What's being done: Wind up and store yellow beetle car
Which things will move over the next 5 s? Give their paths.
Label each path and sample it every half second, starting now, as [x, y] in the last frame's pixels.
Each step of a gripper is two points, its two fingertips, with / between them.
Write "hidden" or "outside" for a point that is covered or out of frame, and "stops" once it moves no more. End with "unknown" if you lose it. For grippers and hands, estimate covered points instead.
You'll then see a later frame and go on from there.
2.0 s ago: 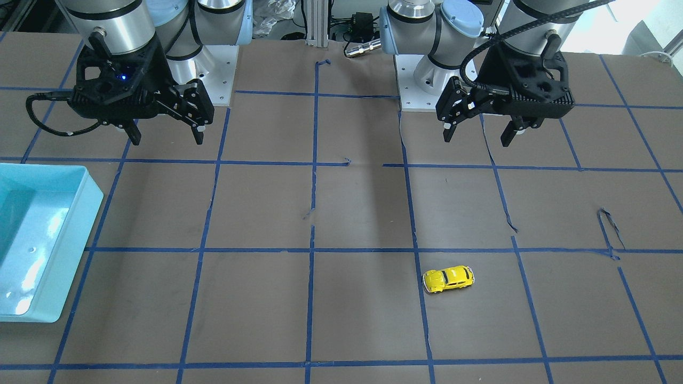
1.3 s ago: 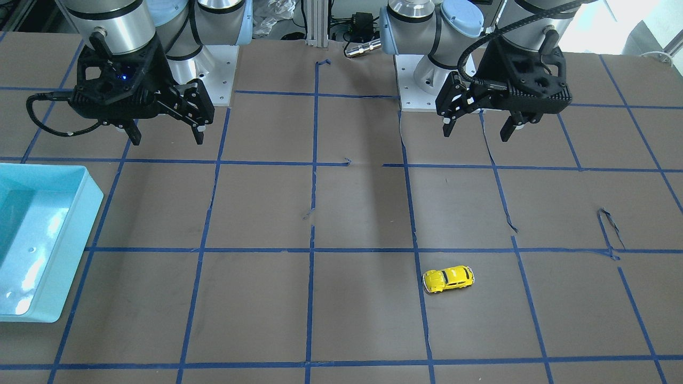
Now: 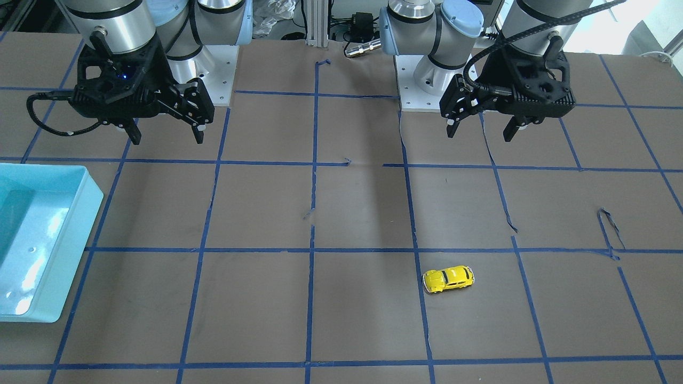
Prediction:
robot's left gripper: [502, 138]/[451, 134] [501, 136]/[449, 133] [499, 137]/[447, 133] [502, 141]/[450, 136] [497, 161]/[450, 141] [483, 220]/[455, 183] [475, 271]/[462, 232] [466, 292]/[456, 254] [462, 297]/[450, 260] [458, 291]/[445, 255] [456, 292]/[445, 260]

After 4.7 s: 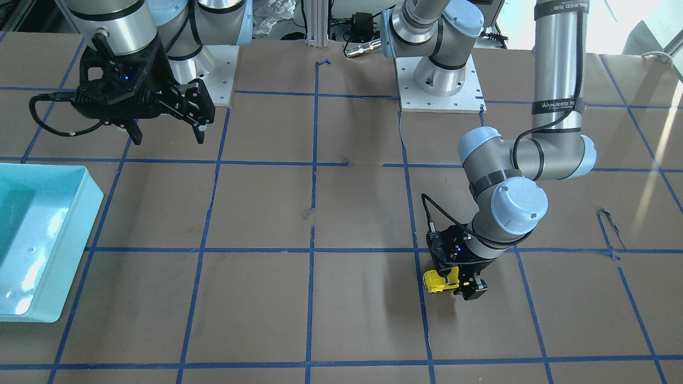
yellow beetle toy car: [448, 279] [449, 280] [450, 280] [459, 280] [471, 280] [483, 280] [495, 278] [507, 276] [499, 276] [468, 276] [437, 277]
robot's left gripper: [457, 291]/[444, 256] [454, 289]/[446, 265] [454, 288]/[448, 270] [460, 288]/[454, 270] [471, 287]/[466, 270] [487, 287]/[482, 270] [504, 286]/[499, 269] [514, 284]/[509, 267] [520, 283]/[515, 266] [527, 287]/[518, 259] [531, 290]/[519, 254]

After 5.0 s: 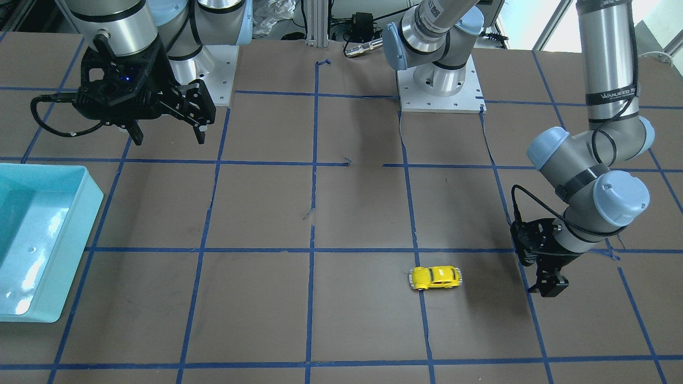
yellow beetle toy car: [435, 277] [326, 284] [217, 290] [108, 296] [100, 297] stops
robot's left gripper: [531, 290]/[518, 254] [510, 283]/[491, 245] [485, 239]/[455, 202] [494, 195]/[451, 165] [503, 159]/[452, 148] [482, 139]/[431, 138] [481, 136]/[430, 137] [489, 133]/[437, 134] [504, 133]/[452, 135] stops
robot's right gripper: [200, 140]/[143, 140] [200, 140]/[143, 140] [200, 140]/[144, 140] [200, 140]/[144, 140] [193, 158]/[137, 160] [175, 200]/[123, 219] [168, 227]/[128, 262] [133, 250]/[110, 293] [113, 264]/[99, 309] [100, 267]/[93, 309] [100, 268]/[93, 309]

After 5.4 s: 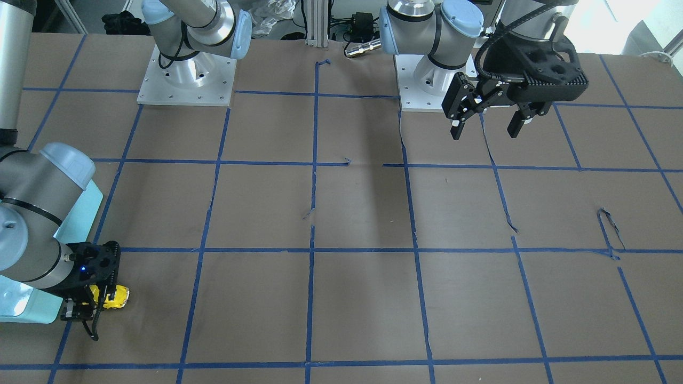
yellow beetle toy car: [100, 297] [97, 297] [76, 288] [45, 275] [14, 261] [0, 244] [4, 240] [14, 239] [24, 237] [30, 237] [30, 237]
robot's right gripper: [101, 272]/[95, 307] [100, 281]/[97, 299] [87, 280]/[82, 299] [65, 272]/[60, 293] [13, 253]/[5, 274] outside outside [21, 219]/[15, 235] [26, 220]/[20, 237] [9, 193]/outside outside

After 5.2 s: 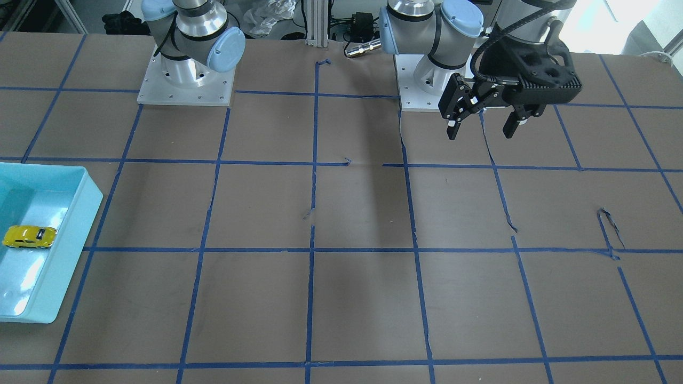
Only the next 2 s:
robot's right gripper: outside [7, 97]/outside [109, 107]/[52, 138] [176, 131]/[114, 146] [184, 142]/[124, 140]

